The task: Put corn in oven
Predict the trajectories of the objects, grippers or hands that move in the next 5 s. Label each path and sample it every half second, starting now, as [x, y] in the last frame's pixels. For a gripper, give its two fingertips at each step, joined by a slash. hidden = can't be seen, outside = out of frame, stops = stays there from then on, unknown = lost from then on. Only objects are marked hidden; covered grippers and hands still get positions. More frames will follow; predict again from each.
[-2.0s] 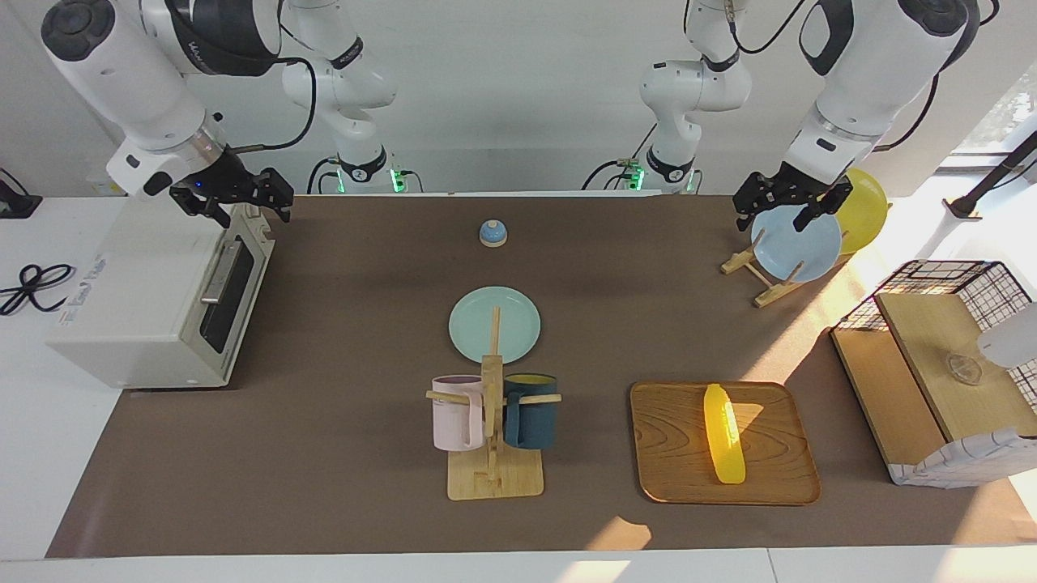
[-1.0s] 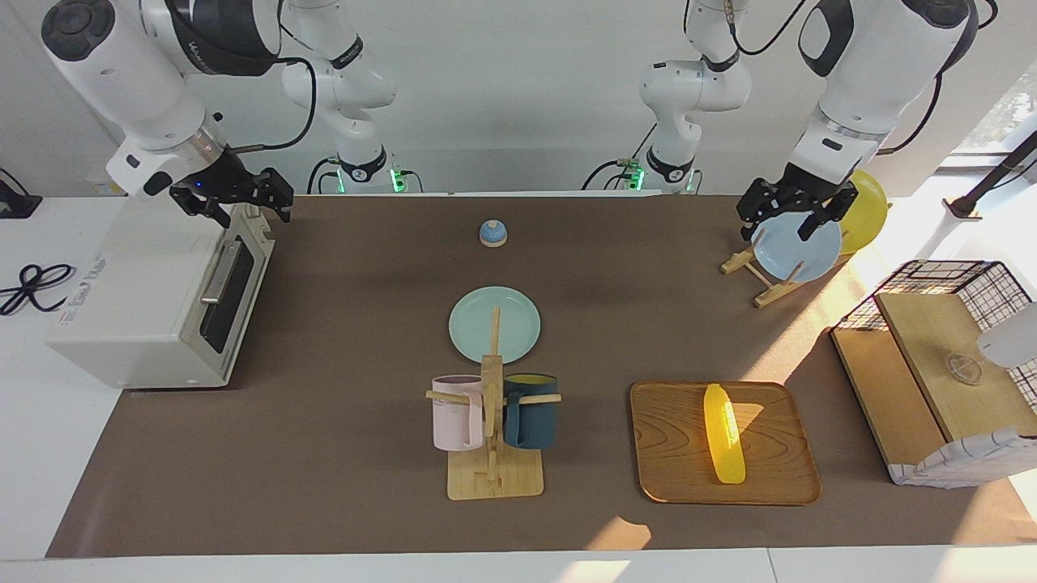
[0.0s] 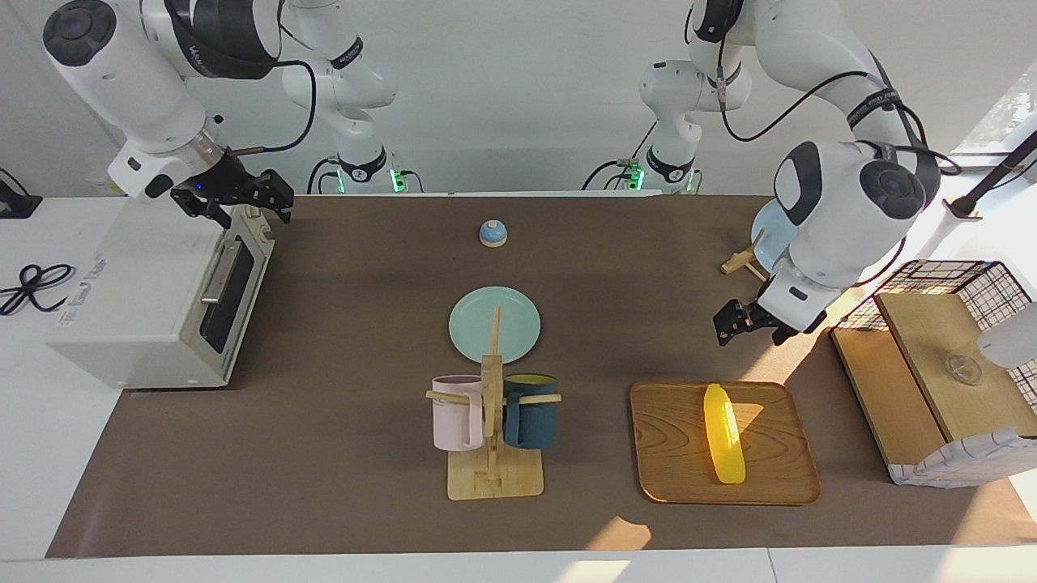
yellow corn cob: [724, 434] [724, 434] [724, 434] [725, 434] [725, 429] [723, 405] [697, 358] [618, 311] [565, 295] [524, 287] [504, 299]
oven door with glass window: [230, 298] [230, 298] [230, 298] [231, 298] [233, 298] [239, 298] [255, 304] [280, 315] stops
robot's left gripper: [721, 370]/[771, 372] [717, 422]/[766, 425] [716, 428]/[766, 435] [706, 436]/[755, 444] [714, 440]/[743, 445] [708, 406]/[738, 412] [664, 352]/[694, 355] [602, 316]/[631, 318] [550, 305]/[577, 307] [507, 299]/[533, 302] [480, 316]/[505, 318]
robot's right gripper: [234, 232]/[281, 228] [239, 261]/[243, 261] [228, 265]/[228, 265] [232, 267]/[233, 267] [232, 267]/[233, 267] [254, 273]/[254, 273] [310, 302]/[310, 302] [327, 319]/[327, 319] [337, 320]/[337, 320] [359, 321]/[359, 321] [342, 328]/[366, 327]

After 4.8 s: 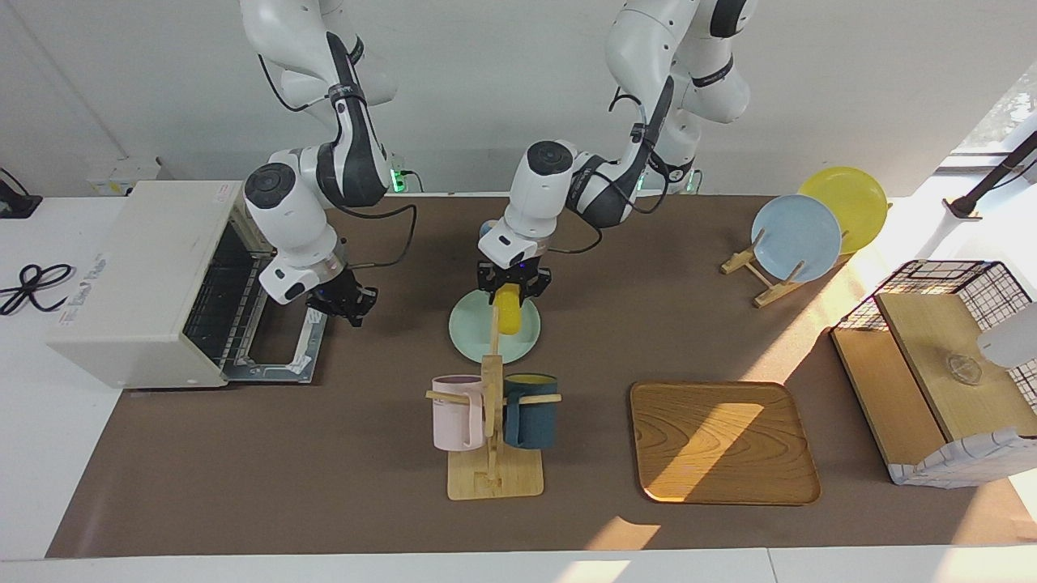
yellow corn cob: [507, 293] [499, 307] [496, 313] [496, 313] [495, 313] [494, 313] [489, 314] [429, 321] [364, 324] [313, 318] [267, 311]
light green plate: [494, 325] [494, 325] [494, 325] [494, 325] [494, 325] [494, 325] [488, 325] [439, 325] [377, 328] [325, 322] [279, 314]
robot's left gripper: [483, 311]/[507, 313] [481, 319]/[514, 321] [554, 314]/[601, 315] [685, 287]/[737, 289] [730, 231]/[783, 232] stops
robot's right gripper: [350, 327]/[358, 326] [337, 327]/[370, 326] [344, 327]/[378, 325] [440, 315]/[485, 315] [513, 331]/[549, 334] [519, 332]/[543, 333] [526, 328]/[528, 328] [488, 325]/[490, 325] [375, 323]/[377, 323] [320, 297]/[322, 297] [292, 300]/[293, 301]

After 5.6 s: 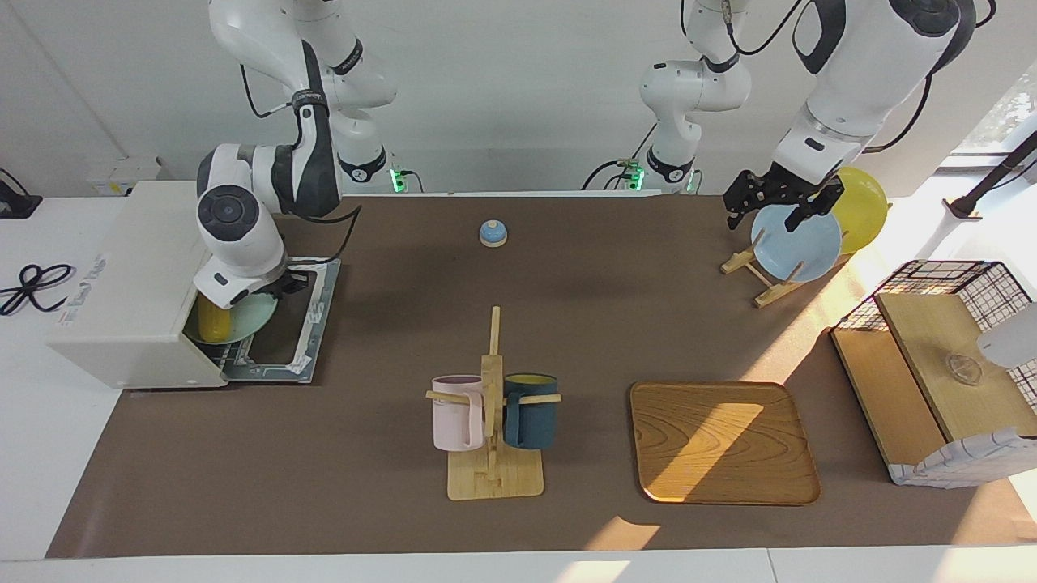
yellow corn cob: [215, 303] [218, 297] [221, 289] [225, 288] [232, 290] [233, 290] [233, 290] [233, 290] [225, 288] [207, 284] hidden
light green plate: [227, 304] [226, 301] [223, 294] [223, 293] [230, 293] [230, 293] [230, 293] [230, 293] [223, 292] [207, 289] hidden
oven door with glass window: [284, 319] [284, 319] [284, 319] [284, 319] [284, 319] [284, 319] [284, 319] [284, 319] [277, 313] [254, 302] [231, 298]
robot's right gripper: [274, 295]/[276, 295] [271, 291]/[273, 291] [260, 286]/[270, 285] [262, 288]/[277, 287] [301, 293]/[308, 293] [337, 316]/[337, 316] [332, 318]/[332, 318] [329, 321]/[330, 321] [328, 319]/[329, 319] [283, 288]/[284, 288] [226, 263]/[226, 263]

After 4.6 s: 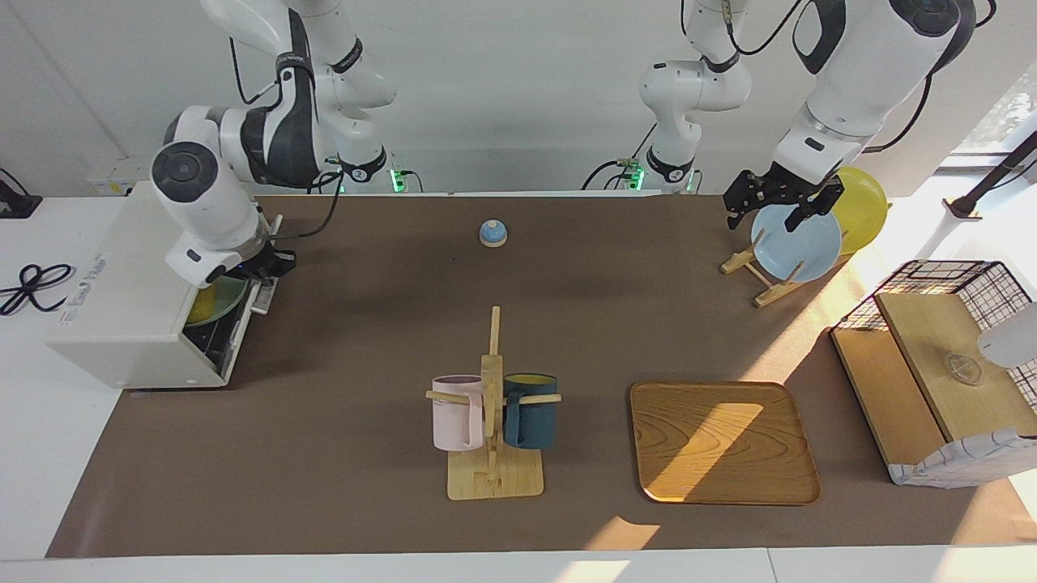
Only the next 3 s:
robot's right gripper: [271, 282]/[271, 282] [224, 257]/[224, 257] [232, 232]/[256, 230] [220, 235]/[277, 229] [218, 233]/[275, 226] [220, 233]/[277, 226] [208, 231]/[265, 227]

